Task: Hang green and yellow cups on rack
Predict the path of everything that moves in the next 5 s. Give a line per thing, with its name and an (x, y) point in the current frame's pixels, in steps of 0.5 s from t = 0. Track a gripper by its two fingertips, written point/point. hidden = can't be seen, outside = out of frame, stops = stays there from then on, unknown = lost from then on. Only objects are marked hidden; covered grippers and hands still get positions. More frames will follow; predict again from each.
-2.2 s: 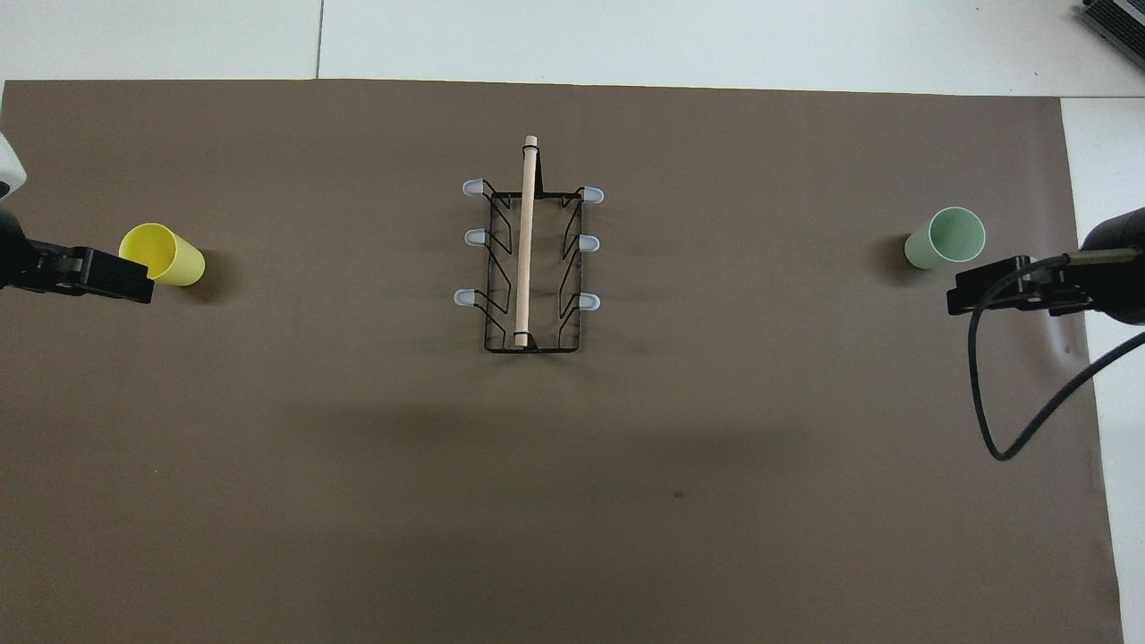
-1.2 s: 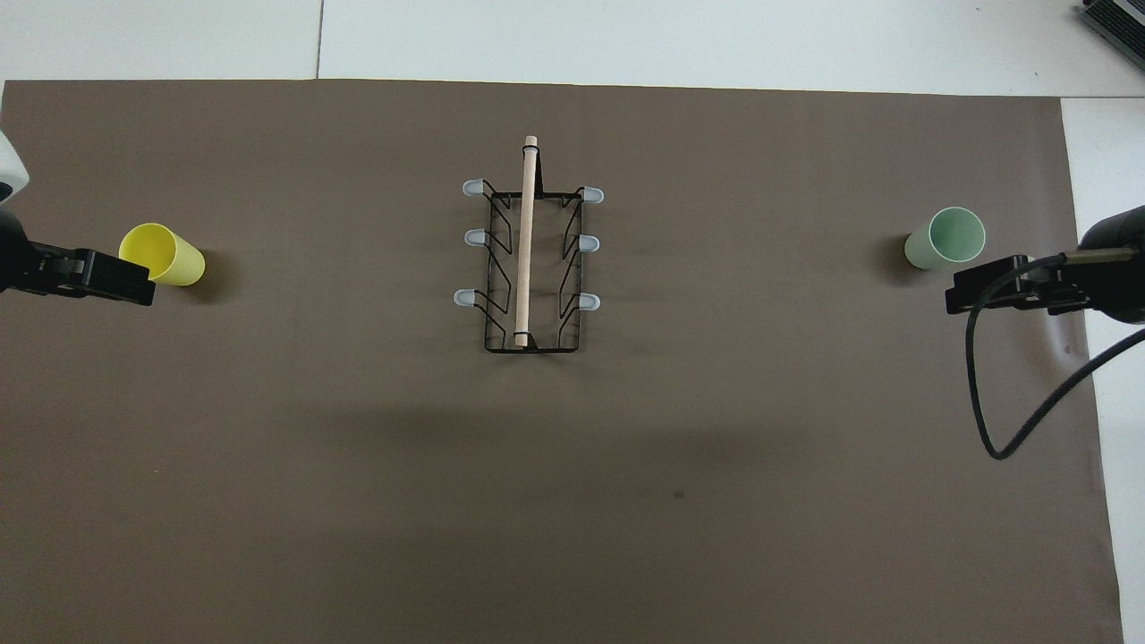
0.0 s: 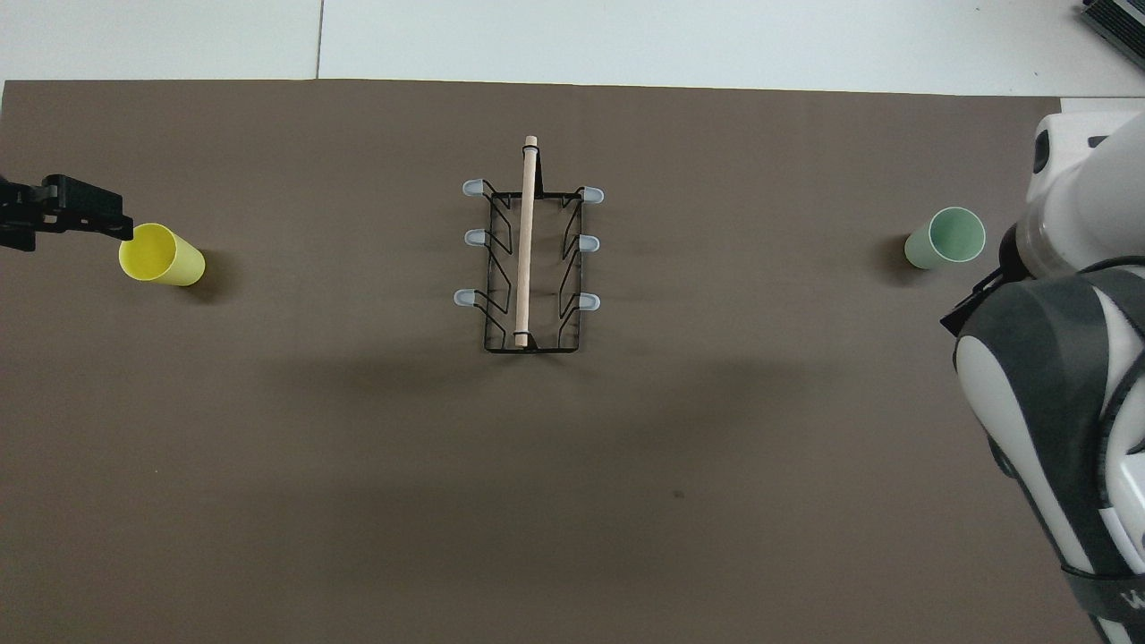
robot's left gripper: (123, 223)/(32, 234) (97, 220)/(20, 250) (92, 187)/(42, 246) (77, 193)/(50, 259) (89, 203)/(87, 267) (127, 233)/(137, 291) (142, 252)/(163, 307) (158, 248)/(186, 298) (164, 240)/(194, 289) (178, 235)/(208, 285) (179, 229)/(201, 268)
robot's right gripper: (1040, 255)/(972, 317) (1049, 247)/(1007, 327) (1040, 241)/(1047, 327) (961, 220)/(988, 295) (918, 213)/(954, 277) (904, 228)/(943, 284) (878, 246)/(922, 293) (892, 252)/(934, 300) (926, 248)/(965, 297) (923, 248)/(963, 296) (919, 235)/(963, 280)

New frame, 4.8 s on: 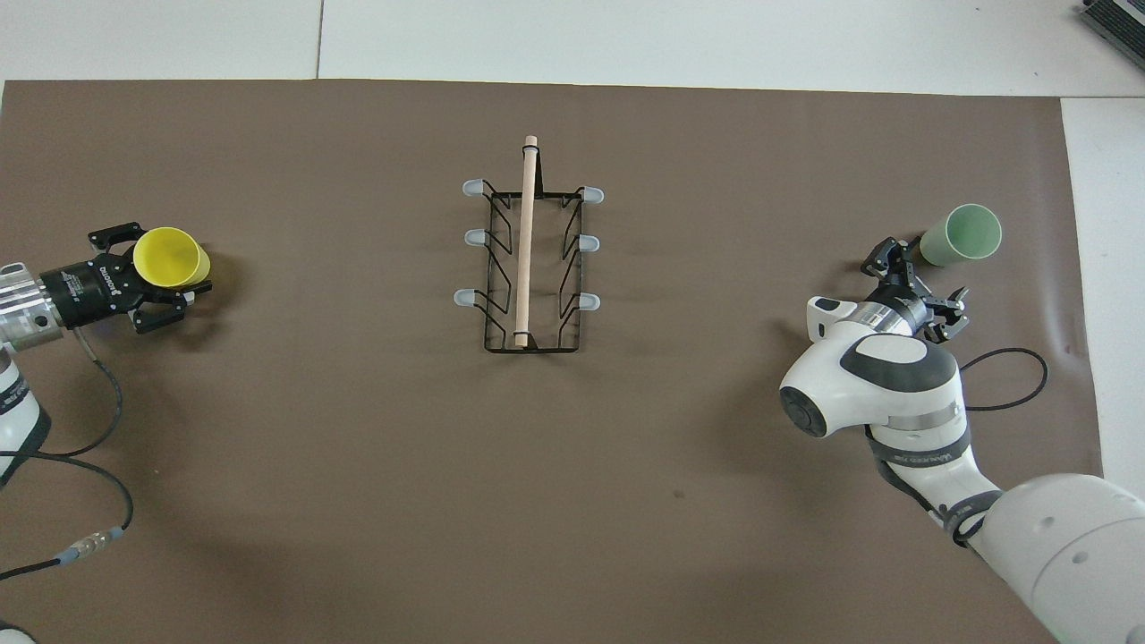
yellow cup: (172, 258) (152, 238) (128, 200) (157, 205) (192, 210) (238, 211) (317, 193) (354, 214) (394, 239) (430, 256) (453, 282)
pale green cup: (961, 234) (961, 234) (973, 236) (974, 235) (980, 237) (979, 235) (976, 232) (978, 229) (969, 229) (957, 228) (920, 228)
robot's left gripper: (184, 235)/(207, 278) (150, 195)/(176, 236) (139, 168)/(158, 218) (175, 168)/(171, 222) (214, 168)/(190, 220) (300, 157)/(263, 198) (358, 148)/(323, 182) (359, 171)/(332, 199) (412, 203)/(383, 226) (451, 226)/(420, 247) (472, 246)/(439, 264)
robot's right gripper: (915, 239)/(959, 284) (930, 233)/(974, 277) (943, 230)/(987, 273) (940, 226)/(988, 267) (952, 222)/(1001, 261) (950, 218)/(998, 257) (947, 216)/(996, 254) (953, 217)/(989, 245) (941, 213)/(972, 245) (945, 204)/(968, 242) (922, 211)/(932, 253)

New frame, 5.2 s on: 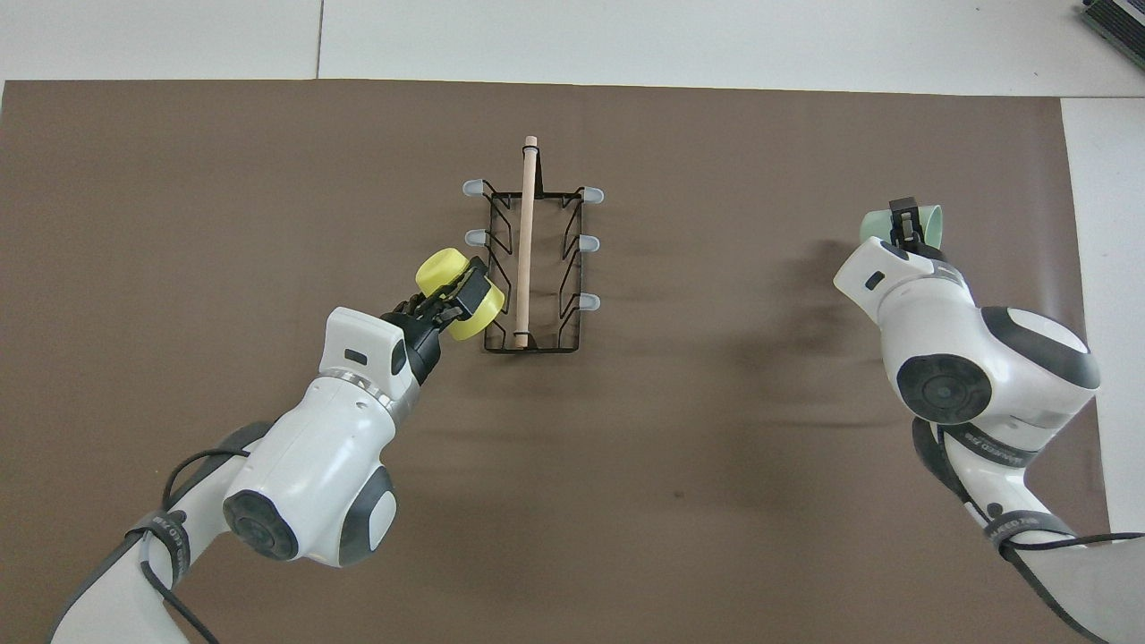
yellow cup: (460, 293) (471, 311) (483, 301) stops
pale green cup: (902, 229) (866, 225) (836, 254) (862, 265) (872, 250) (851, 232) (830, 217) (799, 218) (751, 242) (670, 272) (642, 279)
robot's left gripper: (479, 258)/(445, 275) (491, 277)/(457, 293) (505, 265)/(452, 292) (446, 247)/(379, 267) (292, 239)/(217, 239) (168, 248)/(74, 238) (114, 269)/(15, 255) (114, 277)/(16, 264) stops
robot's right gripper: (902, 208)/(908, 252) (878, 202)/(867, 252) (837, 237)/(816, 289) (880, 243)/(858, 298) (902, 233)/(873, 285) (864, 214)/(837, 263) (835, 178)/(811, 233) (805, 195)/(780, 251) (737, 224)/(706, 277) (675, 253)/(642, 301) (650, 259)/(616, 304)

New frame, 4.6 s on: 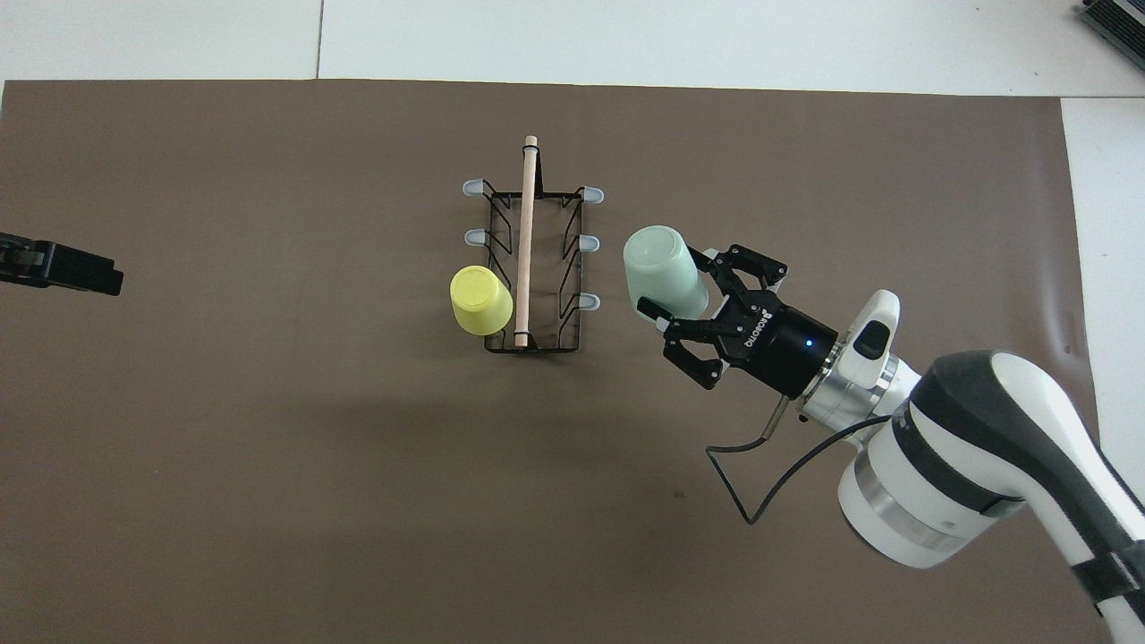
pale green cup: (666, 274) (638, 280) (616, 283) (598, 284) (585, 284) (578, 288) (577, 292) (582, 295) (583, 295) (578, 306) (578, 306)
robot's right gripper: (674, 252)/(640, 300) (649, 259)/(614, 304) (628, 269)/(593, 311) (612, 262)/(577, 303) (596, 265)/(561, 304) (582, 270)/(550, 310) (590, 268)/(552, 313) (597, 266)/(554, 318) (602, 271)/(558, 321) (617, 276)/(568, 323) (616, 295)/(563, 337)

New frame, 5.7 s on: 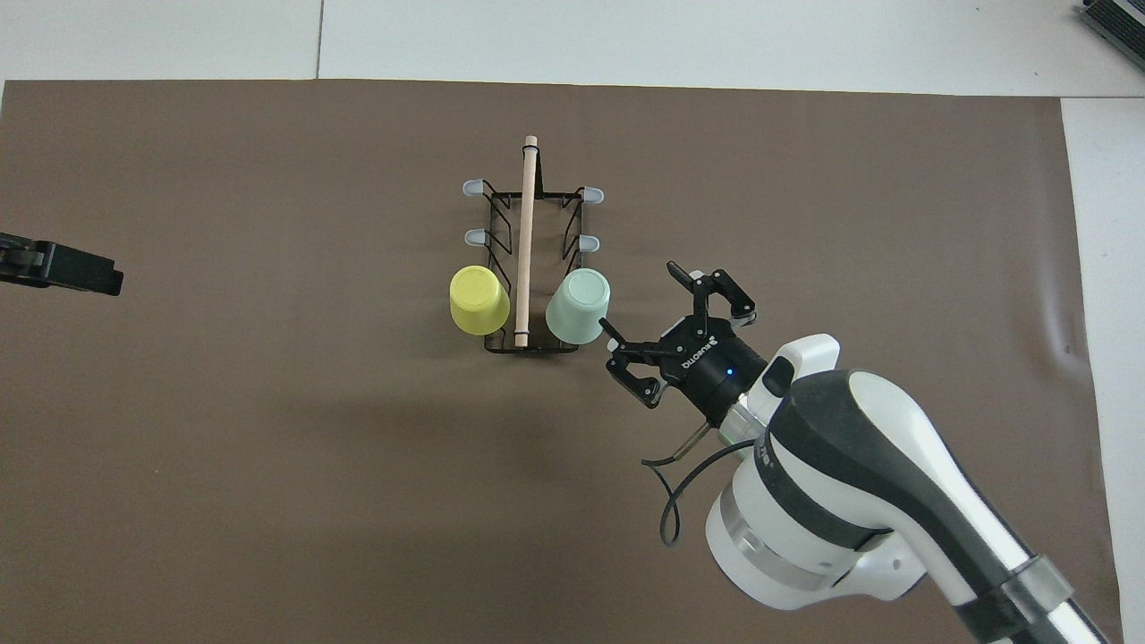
robot's right gripper: (666, 270)/(605, 322) (731, 199)/(679, 267) (790, 163)/(758, 242) (839, 204)/(829, 288) (924, 265)/(895, 339) (995, 317)/(918, 338) (1029, 319)/(943, 327) (1068, 328)/(978, 331) (1051, 312)/(965, 312) (1060, 300)/(970, 297) (1063, 291)/(970, 290)

